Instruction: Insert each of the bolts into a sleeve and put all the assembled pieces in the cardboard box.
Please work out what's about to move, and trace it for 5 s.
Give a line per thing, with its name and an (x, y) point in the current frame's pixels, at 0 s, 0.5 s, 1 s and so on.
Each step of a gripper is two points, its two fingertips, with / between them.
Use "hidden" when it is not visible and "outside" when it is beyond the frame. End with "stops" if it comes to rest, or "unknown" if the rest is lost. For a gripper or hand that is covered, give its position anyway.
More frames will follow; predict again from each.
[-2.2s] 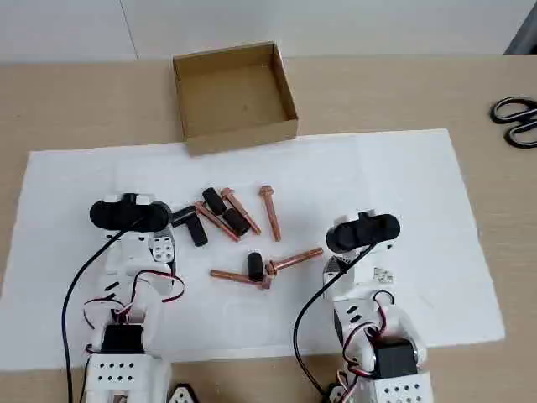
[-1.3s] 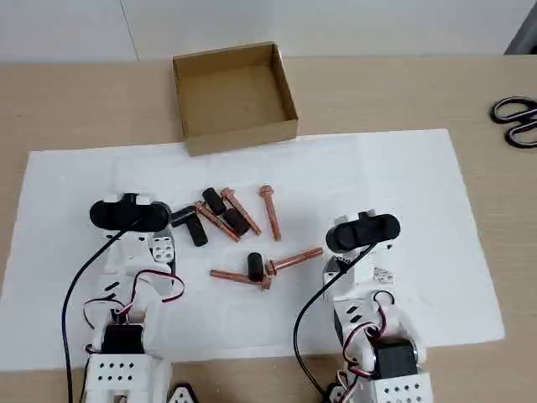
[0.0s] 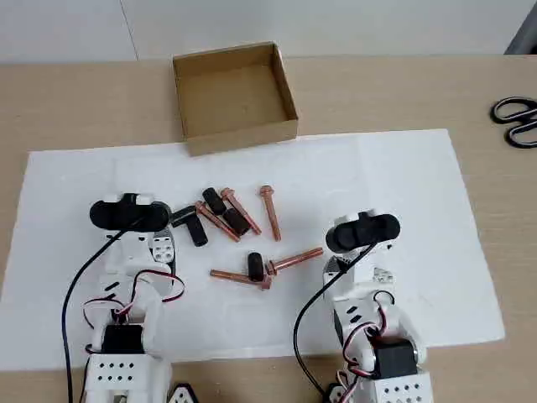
left gripper: (154, 225)/(163, 225) (154, 225)/(163, 225) (154, 225)/(163, 225) (164, 226)/(173, 227) (177, 227)/(185, 229) (169, 227)/(178, 228) (153, 225)/(161, 225) stops
right gripper: (336, 255)/(345, 254) (336, 255)/(345, 254) (336, 255)/(345, 254) (333, 256)/(342, 253) (330, 256)/(339, 253) (329, 247)/(338, 243) (327, 240)/(337, 237) (308, 234)/(321, 232) (280, 243)/(300, 240) (252, 255)/(278, 253) (237, 258)/(266, 256)

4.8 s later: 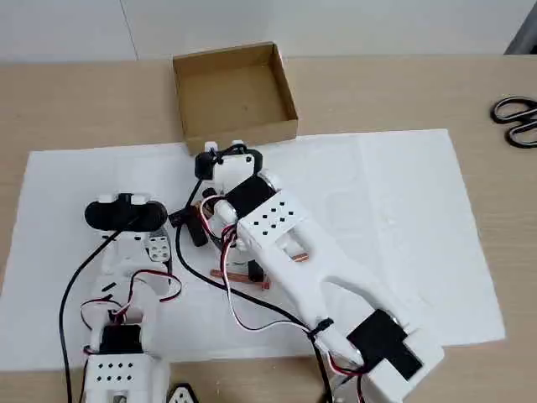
black sleeve: (255, 266) (255, 266) (255, 266) (253, 268) (254, 269) (249, 260) (263, 242) (290, 217) (317, 193) (321, 198) (326, 202)
copper bolt: (294, 260) hidden hidden hidden (300, 270) stops
right gripper: (237, 256)/(265, 254) (238, 261)/(266, 259) (239, 265)/(268, 264) (242, 268)/(270, 265) (246, 269)/(263, 267) (240, 260)/(257, 256) (255, 242)/(271, 238) (282, 217)/(298, 214) (309, 193)/(326, 190) (313, 197)/(330, 194) (317, 201)/(334, 199)

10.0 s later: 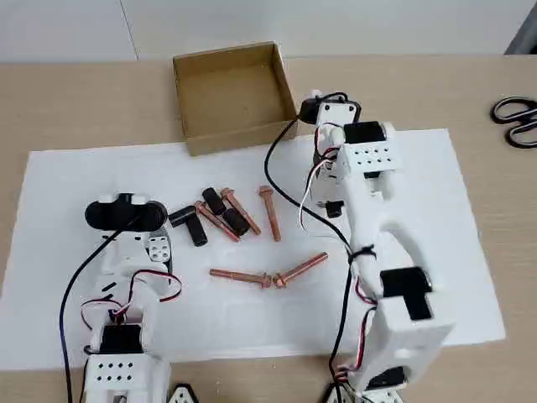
black sleeve: (333, 207) (344, 196) hidden (346, 194) (349, 204) (360, 210) (371, 217) (374, 218) (346, 199) (350, 194) (362, 193)
left gripper: (151, 225)/(159, 225) (151, 225)/(159, 225) (151, 225)/(159, 225) (151, 227)/(159, 227) (165, 234)/(174, 237) (179, 234)/(187, 239) (193, 234)/(199, 242) (205, 237)/(210, 246) (212, 249)/(213, 261) (213, 254)/(214, 270) (226, 256)/(229, 276)
right gripper: (325, 204)/(341, 202) (336, 194)/(352, 193) (340, 196)/(357, 196) (336, 196)/(355, 192) (339, 201)/(357, 197) (351, 207)/(368, 203) (362, 212)/(379, 209) (366, 212)/(383, 210) (336, 194)/(355, 190) (340, 188)/(359, 184) (352, 187)/(371, 183)

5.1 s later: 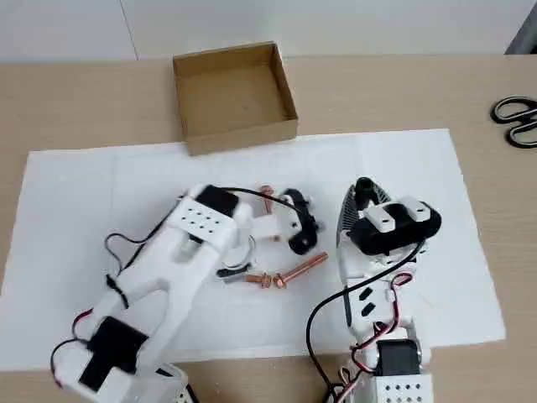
black sleeve: (364, 192) (377, 191) (377, 191) (377, 191) (377, 191) (377, 191) (377, 191) (366, 192) (341, 195) (312, 198) (297, 202)
copper bolt: (241, 278) (241, 278) (241, 278) (241, 277) (241, 277) (237, 273) (224, 259) hidden hidden hidden (187, 207)
left gripper: (229, 256)/(232, 277) (236, 260)/(235, 280) (237, 267)/(233, 286) (238, 268)/(236, 284) (240, 270)/(238, 283) (238, 268)/(237, 278) (225, 254)/(224, 264) (225, 243)/(229, 252) (215, 231)/(223, 236) (191, 214)/(202, 215) (182, 205)/(197, 204)
right gripper: (354, 186)/(373, 183) (367, 186)/(386, 182) (367, 186)/(386, 182) (367, 186)/(386, 182) (367, 186)/(386, 182) (367, 186)/(386, 182) (367, 186)/(386, 182) (356, 187)/(375, 183) (331, 190)/(350, 185) (302, 194)/(321, 187) (286, 199)/(305, 190)

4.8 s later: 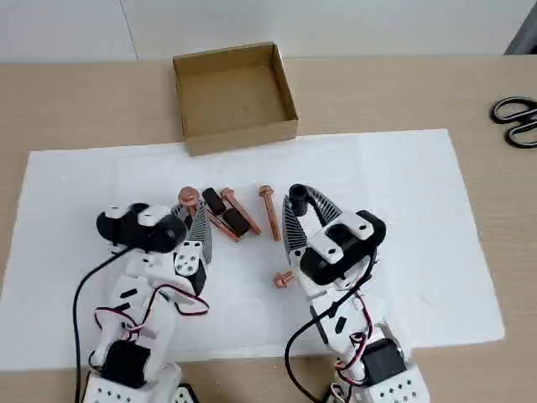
black sleeve: (299, 200) (294, 205) (282, 212) (276, 210) (271, 209) stops
copper bolt: (191, 207) (180, 207) (170, 201) (195, 184) (219, 166) (231, 160) (240, 157) (243, 158) (244, 158) (247, 157) (259, 165)
left gripper: (186, 205)/(200, 204) (175, 206)/(192, 204) (164, 201)/(184, 198) (189, 185)/(209, 181) (214, 168)/(234, 164) (226, 158)/(246, 154) (234, 156)/(254, 154) (238, 158)/(257, 156) (239, 159)/(257, 157) (242, 158)/(261, 157) (253, 165)/(272, 165)
right gripper: (288, 197)/(307, 188) (284, 202)/(303, 193) (271, 210)/(290, 199) (265, 209)/(285, 197) (260, 208)/(279, 195) stops

